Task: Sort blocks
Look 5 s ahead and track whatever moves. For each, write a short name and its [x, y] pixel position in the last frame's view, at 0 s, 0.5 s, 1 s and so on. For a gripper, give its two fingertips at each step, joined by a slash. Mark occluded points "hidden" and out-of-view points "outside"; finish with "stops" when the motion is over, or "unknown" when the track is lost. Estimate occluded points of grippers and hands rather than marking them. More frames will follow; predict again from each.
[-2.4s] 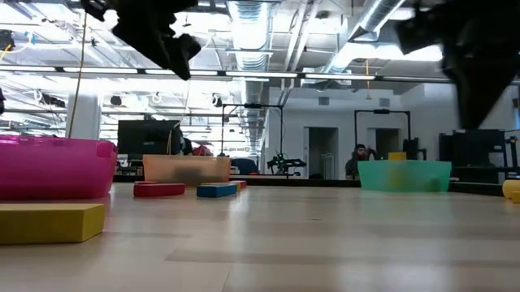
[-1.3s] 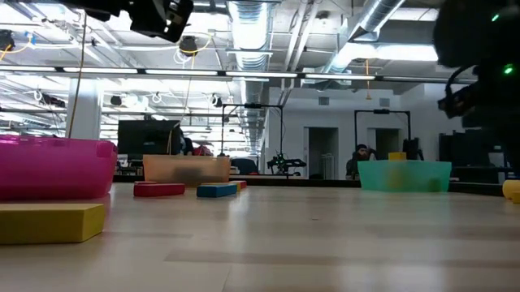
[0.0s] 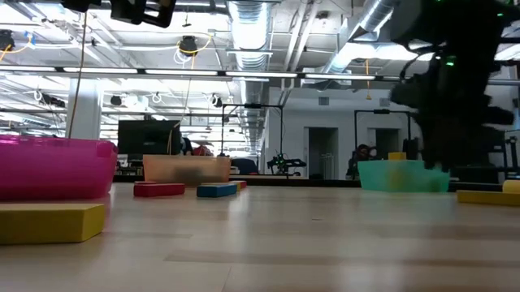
flat yellow block: [491, 198] [491, 198] [491, 198] [455, 193] [360, 135] [375, 131] [409, 136] [411, 138] [415, 173] [416, 180] [416, 181]
robot's left gripper: [124, 10]/outside [127, 6]/outside [125, 9]/outside [122, 15]/outside [124, 23]/[61, 8] [122, 55]/[60, 39] [122, 55]/[61, 38] [125, 50]/[64, 31] [124, 51]/[64, 31] [64, 42]/outside outside
robot's right gripper: [427, 170]/[443, 172] [487, 182]/[498, 179] [491, 208]/[503, 197] [445, 197]/[451, 197] [350, 133]/[356, 135] [364, 131]/[370, 131] [399, 137]/[405, 136] [401, 139]/[410, 137] [397, 139]/[413, 136] [383, 134]/[399, 132] [365, 129]/[379, 128]

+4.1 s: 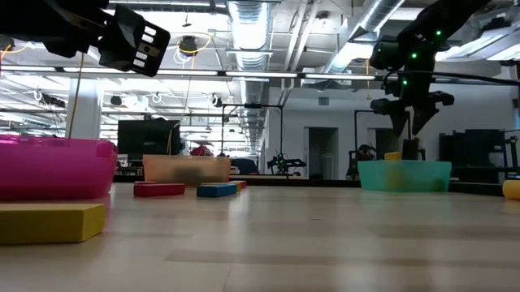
blue rectangular block: hidden hidden hidden hidden hidden hidden hidden hidden [40, 109] [87, 37] [84, 78]
robot's left gripper: [124, 52]/[64, 31] [58, 43]/outside outside outside outside outside outside outside [47, 103]/[25, 102] [98, 28]/[89, 26] [74, 86]/[69, 87]
robot's right gripper: [396, 139]/[413, 136] [379, 133]/[395, 131] [360, 128]/[375, 127] [350, 122]/[363, 122] [346, 115]/[357, 117] [344, 111]/[355, 114] [343, 109]/[354, 113] [345, 106]/[354, 110] [354, 104]/[358, 108] [416, 128]/[419, 128] [457, 133]/[465, 129]

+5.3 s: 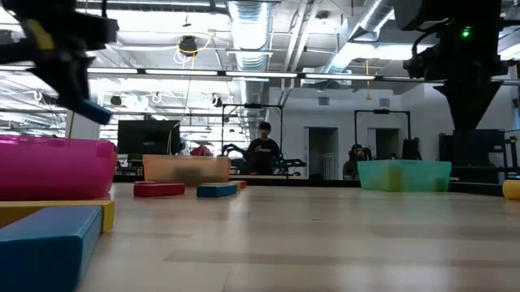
blue rectangular block: [85, 109] [146, 117] [164, 143] [173, 157] [179, 165] [184, 173] stops
robot's left gripper: [85, 106]/[82, 108] [151, 110]/[150, 112] [168, 140]/[169, 141] [180, 154]/[180, 155] [182, 149]/[185, 152] [205, 99]/[207, 98] [212, 75]/[209, 72] [213, 70]/[209, 66] [213, 68]/[208, 63] [212, 66]/[206, 61] [209, 66]/[202, 61]
robot's right gripper: [464, 133]/[473, 128] [476, 130]/[487, 124] [500, 124]/[515, 116] outside outside [511, 164]/outside outside [510, 172]/[507, 165] [495, 175]/[499, 169] [498, 178]/[506, 174] [501, 186]/[515, 182]

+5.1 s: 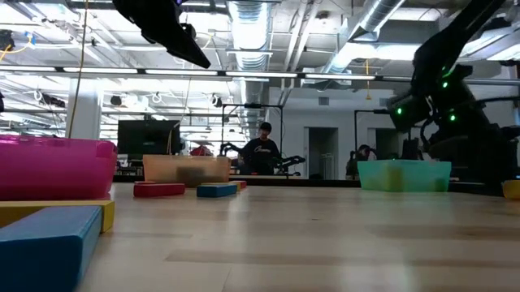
yellow cylinder block: [514, 190] [517, 190] [518, 190] [401, 158] [397, 145] [394, 132] [406, 152] [395, 164] [390, 174] stops
robot's left gripper: [209, 65]/[201, 59] [208, 64]/[200, 58] [208, 64]/[201, 59] [192, 75]/[182, 69] [171, 67]/[152, 56] [114, 114]/[83, 104] [75, 127]/[29, 115] [70, 118]/[20, 103] [71, 117]/[20, 100] outside outside
robot's right gripper: [509, 192]/outside outside outside [388, 161]/[394, 164] [329, 114]/[335, 114] [373, 127]/[379, 126] [395, 155]/[402, 154] [387, 161]/[401, 158] [383, 160]/[397, 157] [363, 128]/[377, 128] [352, 94]/[364, 99]

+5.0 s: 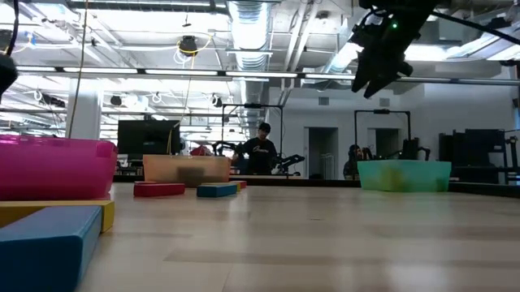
red rectangular block: hidden hidden hidden hidden hidden hidden hidden hidden hidden [4, 81] [44, 65]
robot's left gripper: outside outside outside outside outside outside outside outside outside outside [96, 50]/[83, 52]
robot's right gripper: [352, 94]/[364, 99] [347, 92]/[358, 98] [346, 86]/[355, 92] [346, 85]/[355, 91] [346, 80]/[354, 88] [346, 77]/[354, 86] [346, 77]/[354, 86] [345, 76]/[354, 85] [345, 76]/[354, 85] [345, 74]/[353, 84] [345, 81]/[352, 91]

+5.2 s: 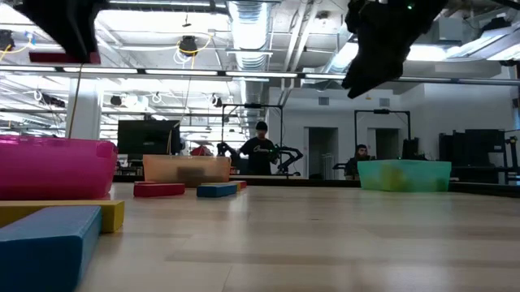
red rectangular block: [64, 58] [57, 98] [53, 122] hidden hidden hidden hidden hidden hidden hidden hidden
blue rectangular block: [217, 191] [217, 191] [217, 191] [217, 191] [217, 191] [217, 191] [217, 191] [227, 191] [241, 192] [254, 193] [258, 193]
robot's left gripper: [96, 61]/[88, 62] [94, 103]/[91, 102] [87, 126]/[80, 126] [103, 104]/[86, 92] [87, 71]/[50, 45] [93, 91]/[60, 67] [90, 90]/[53, 65] [90, 102]/[52, 80] [90, 101]/[51, 81] [87, 102]/[47, 82] [72, 99]/[23, 77]
robot's right gripper: [343, 88]/[349, 98] [302, 90]/[306, 102] [264, 104]/[268, 115] [235, 124]/[235, 127] [237, 148]/[228, 144] [217, 164]/[209, 162] [214, 174]/[206, 173] [227, 181]/[220, 183] [254, 182]/[249, 189] [251, 158]/[237, 160] [268, 194]/[251, 188]

